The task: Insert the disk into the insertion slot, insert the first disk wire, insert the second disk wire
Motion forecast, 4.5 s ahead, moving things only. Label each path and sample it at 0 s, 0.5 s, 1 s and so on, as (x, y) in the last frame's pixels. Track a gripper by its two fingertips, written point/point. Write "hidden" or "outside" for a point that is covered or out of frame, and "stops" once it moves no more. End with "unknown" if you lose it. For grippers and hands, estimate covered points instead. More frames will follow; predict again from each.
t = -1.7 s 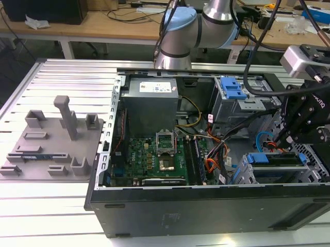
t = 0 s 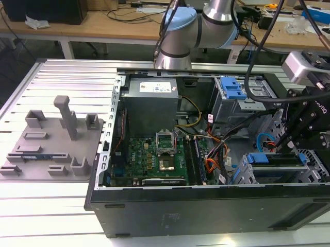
gripper: (282, 148)/(283, 150) (281, 148)/(282, 151) (280, 150)/(281, 153) (279, 152)/(280, 155) (273, 153)/(275, 158) (279, 141)/(284, 150) (288, 133)/(288, 134) stops

